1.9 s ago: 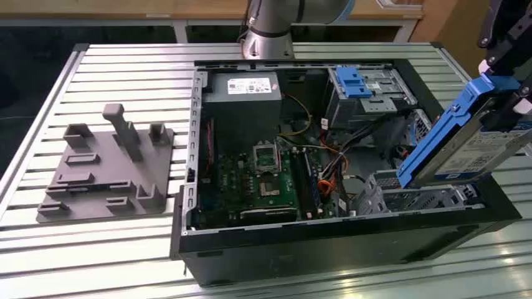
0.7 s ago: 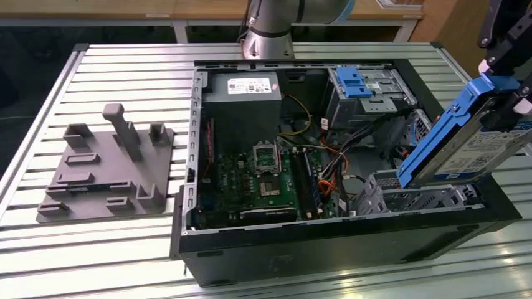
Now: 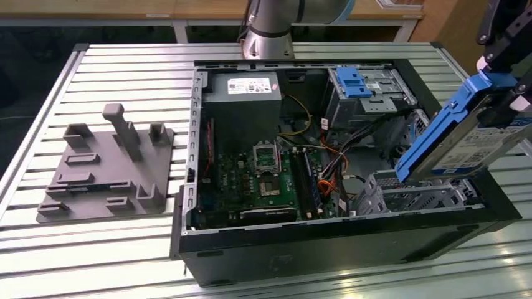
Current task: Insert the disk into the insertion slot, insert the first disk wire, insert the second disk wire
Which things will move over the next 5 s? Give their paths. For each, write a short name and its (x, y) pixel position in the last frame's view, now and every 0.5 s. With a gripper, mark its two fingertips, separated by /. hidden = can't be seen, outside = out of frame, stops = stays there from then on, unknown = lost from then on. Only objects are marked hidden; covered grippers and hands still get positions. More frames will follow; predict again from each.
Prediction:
hard disk in blue caddy: (478, 131) (476, 128) (475, 125) (475, 125) (474, 124) (472, 122) (466, 118) (463, 117) stops
gripper: (470, 99)/(487, 119) (467, 95)/(483, 115) (467, 94)/(482, 114) (467, 93)/(482, 114) (466, 93)/(481, 114) (463, 91)/(477, 111) (457, 86)/(471, 105) (454, 87)/(467, 105) (452, 90)/(466, 108) stops

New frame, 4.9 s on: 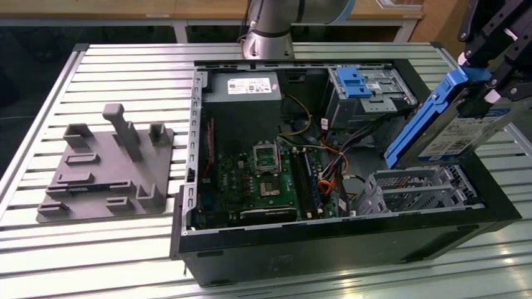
hard disk in blue caddy: (460, 120) (460, 121) (459, 122) (459, 123) (458, 125) (456, 127) (455, 128) (454, 129) (454, 130) (453, 132) (452, 135)
gripper: (452, 92)/(465, 110) (451, 93)/(464, 111) (450, 94)/(463, 113) (449, 96)/(462, 115) (448, 98)/(460, 116) (446, 100)/(459, 119) (445, 102)/(457, 120) (444, 103)/(456, 122) (443, 105)/(455, 124) (442, 107)/(454, 126) (441, 110)/(453, 129)

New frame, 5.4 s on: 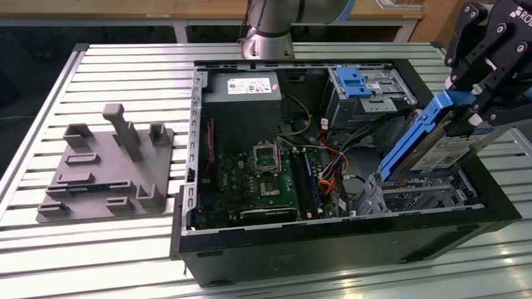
hard disk in blue caddy: (451, 136) (449, 138) (448, 140) (447, 141) (446, 143) stops
gripper: (440, 112)/(452, 130) (438, 114)/(450, 133) (437, 116)/(449, 135) (436, 118)/(447, 137) (434, 120)/(446, 139) (433, 123)/(444, 141) (431, 124)/(442, 142) (426, 124)/(437, 143) (425, 123)/(436, 141) (428, 123)/(439, 142) (431, 124)/(442, 142)

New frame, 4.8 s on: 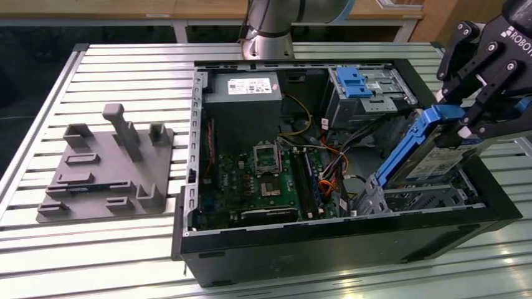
hard disk in blue caddy: (445, 145) (446, 146) (445, 149) (442, 152) (439, 155) (437, 158) (426, 169) (414, 181) (403, 193) stops
gripper: (430, 123)/(441, 142) (432, 125)/(443, 143) (431, 129)/(441, 147) (427, 134)/(438, 152) (424, 139)/(434, 157) (420, 143)/(430, 161) (419, 141)/(431, 165) (417, 138)/(434, 168) stops

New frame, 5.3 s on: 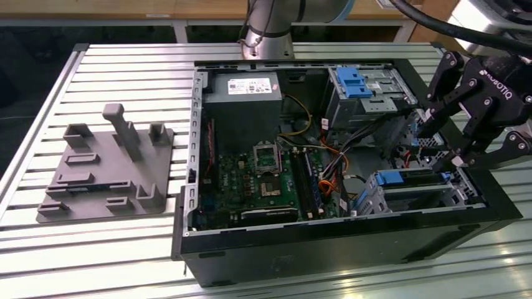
gripper: (420, 139)/(437, 169) (429, 138)/(447, 168) (424, 129)/(440, 157) (416, 119)/(431, 145) (419, 118)/(434, 144) (428, 118)/(444, 143) (429, 122)/(447, 146) (428, 120)/(446, 143) (430, 125)/(444, 143) (429, 130)/(439, 142) (429, 134)/(439, 146)

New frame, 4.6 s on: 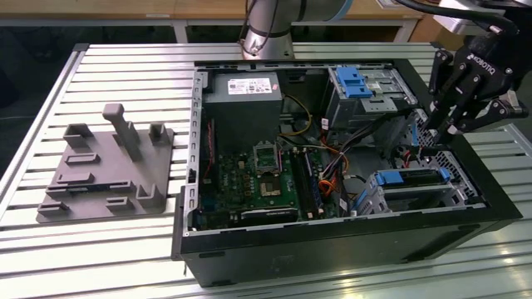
gripper: (429, 130)/(439, 142) (430, 135)/(440, 147) (430, 140)/(440, 152) (428, 142)/(439, 154) (428, 143)/(438, 155) (427, 144)/(437, 156) stops

